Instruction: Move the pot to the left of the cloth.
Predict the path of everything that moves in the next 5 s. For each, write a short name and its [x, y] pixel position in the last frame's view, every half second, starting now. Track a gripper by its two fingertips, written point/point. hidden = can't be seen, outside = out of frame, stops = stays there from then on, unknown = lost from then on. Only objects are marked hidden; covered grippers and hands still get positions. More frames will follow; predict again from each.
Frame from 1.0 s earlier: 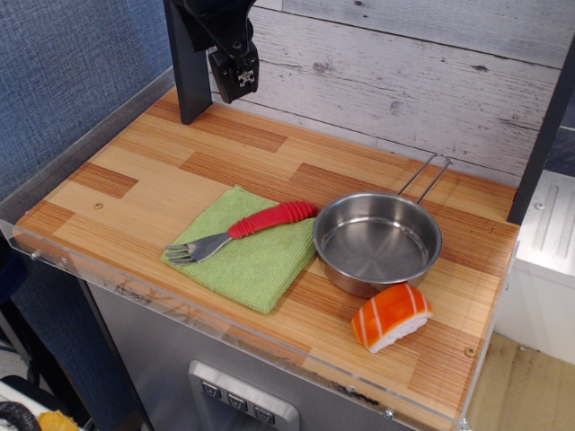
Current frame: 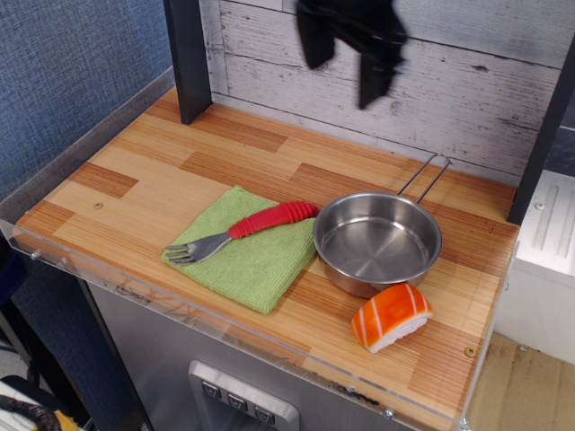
steel pot with wire handle: [378, 242] [378, 242] [378, 242] [378, 242] [378, 242] [382, 243] [400, 252] [398, 240] [408, 202] [388, 134] [284, 94]
toy salmon sushi: [392, 317] [392, 317] [392, 317] [392, 317] [392, 317] [393, 319] [398, 328] stops
black robot gripper: [318, 65]/[369, 104] [341, 126]/[383, 169] [322, 153]/[347, 199] [323, 174]/[348, 218] [346, 197]/[375, 238] [363, 208]/[382, 235] [370, 218]/[380, 230] [371, 206]/[380, 216] [384, 163]/[392, 172] [360, 94]/[369, 103] [258, 58]/[265, 66]

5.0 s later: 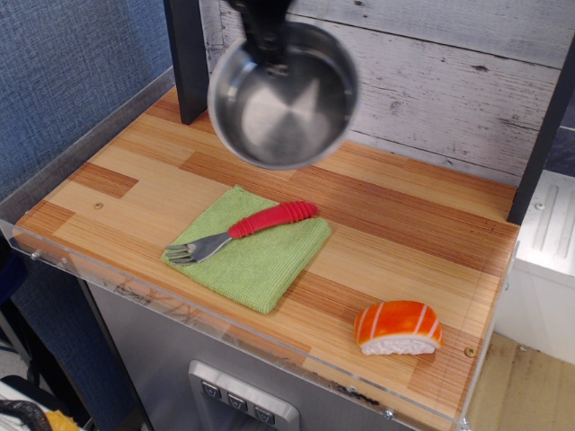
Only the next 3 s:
steel pot with wire handle: [284, 94] [224, 106] [179, 122] [176, 151] [173, 174] [170, 185] [166, 189]
black robot gripper: [258, 58]/[265, 66] [201, 73]/[207, 82] [159, 92]/[164, 100] [158, 120]/[163, 129] [159, 143]/[163, 152] [158, 156]/[161, 166] [157, 155]/[161, 173]

